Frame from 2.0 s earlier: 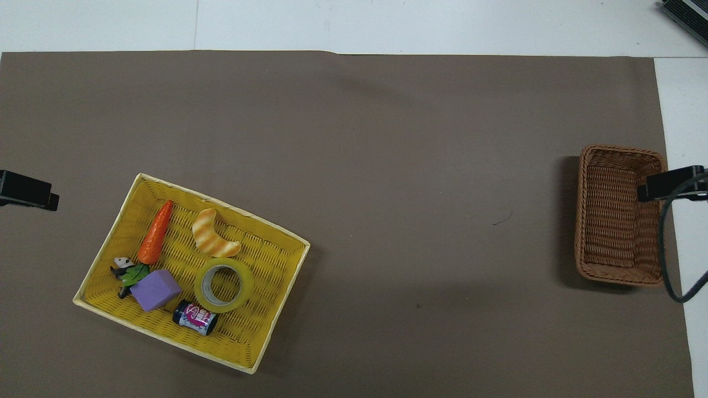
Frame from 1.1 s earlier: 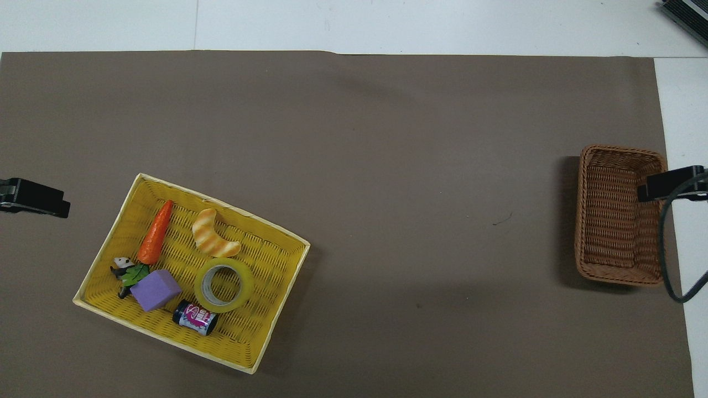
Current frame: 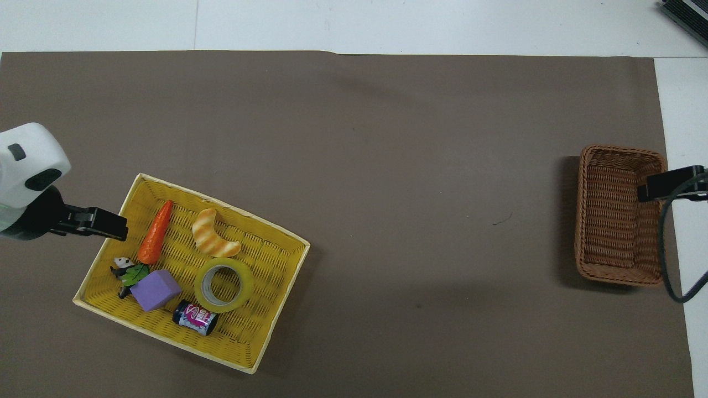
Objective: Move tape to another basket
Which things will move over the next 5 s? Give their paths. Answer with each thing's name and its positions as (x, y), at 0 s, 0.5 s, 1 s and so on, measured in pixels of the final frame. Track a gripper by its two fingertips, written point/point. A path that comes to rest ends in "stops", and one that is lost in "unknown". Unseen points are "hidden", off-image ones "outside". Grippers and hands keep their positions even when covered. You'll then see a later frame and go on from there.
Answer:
yellow tape roll: (223, 285) (223, 285) (223, 285) (223, 284) (221, 281) (217, 260) (217, 236) (247, 221) (315, 226) (388, 234) (409, 240)
toy croissant: (212, 237) (212, 237) (212, 237) (212, 236) (211, 234) (208, 224) (207, 218) hidden hidden hidden hidden
robot's left gripper: (119, 232)/(63, 228) (162, 245)/(114, 238) (184, 263)/(142, 256) (207, 274)/(178, 269) (206, 277)/(197, 276) (200, 258)/(191, 257) (195, 234)/(184, 235) (226, 223)/(216, 226) (293, 227)/(283, 230) (371, 234)/(361, 238) (392, 242)/(382, 245)
robot's right gripper: (707, 195)/(643, 193) (707, 195)/(643, 193) (707, 195)/(643, 193) (707, 195)/(643, 193) (707, 195)/(643, 193) (707, 195)/(643, 193) (707, 195)/(643, 193) (707, 195)/(643, 193) (707, 195)/(643, 193) (707, 203)/(642, 202) (639, 226)/(585, 231)

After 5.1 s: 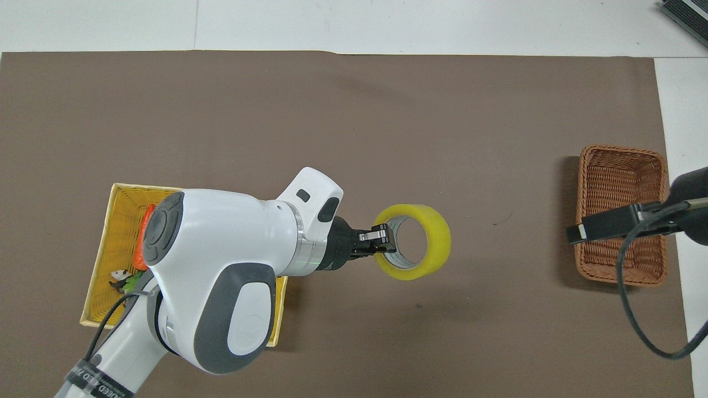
yellow tape roll: (412, 241) (414, 252) (418, 270) (426, 266) (430, 268) (431, 262) (453, 242) (512, 225) (577, 212) (626, 181) (638, 161)
robot's left gripper: (392, 242)/(382, 245) (394, 252)/(383, 254) (396, 268)/(385, 270) (404, 263)/(393, 264) (408, 265)/(397, 266) (413, 263)/(396, 265) (424, 249)/(378, 267) (360, 214)/(318, 236) (235, 161)/(198, 184) (148, 178)/(99, 182) (94, 188)/(35, 188)
robot's right gripper: (622, 230)/(573, 234) (502, 225)/(471, 223) (463, 237)/(437, 232) (464, 257)/(440, 255) (460, 264)/(440, 264) (454, 261)/(440, 260) (466, 244)/(451, 242) (539, 222)/(523, 226) (599, 208)/(580, 217) (652, 174)/(633, 189) (664, 147)/(647, 169)

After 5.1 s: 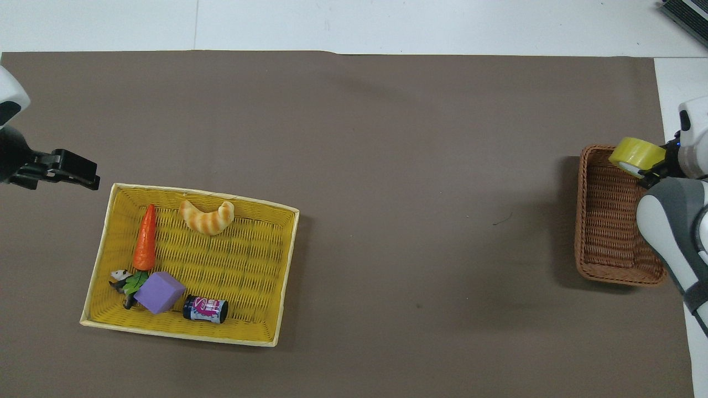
yellow tape roll: (638, 158) (628, 172) (621, 184) (620, 198) (618, 217) (617, 236) stops
robot's left gripper: (91, 182)/(32, 182) (115, 172)/(57, 168) (111, 175)/(51, 171) (106, 184)/(45, 181) (105, 185)/(44, 181) (98, 185)/(37, 183) (100, 186)/(39, 183) (105, 189)/(47, 183) (84, 187)/(26, 185) stops
robot's right gripper: (662, 150)/(645, 171) (648, 166)/(633, 187) (640, 178)/(626, 198) (641, 189)/(627, 210) (631, 207)/(609, 240) (638, 193)/(611, 224) (628, 165)/(587, 186) (592, 185)/(544, 196) (624, 182)/(567, 187) (695, 178)/(632, 173) (682, 182)/(619, 173)

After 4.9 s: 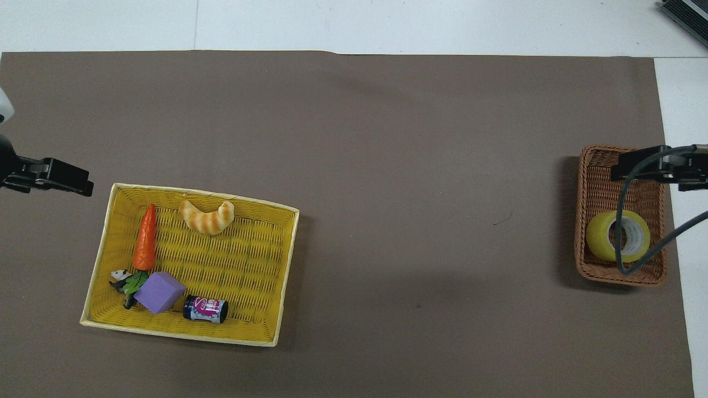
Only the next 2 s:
robot's right gripper: (679, 182)/(616, 173) (686, 182)/(622, 173) outside/(651, 180) outside/(649, 194) outside/(655, 212)

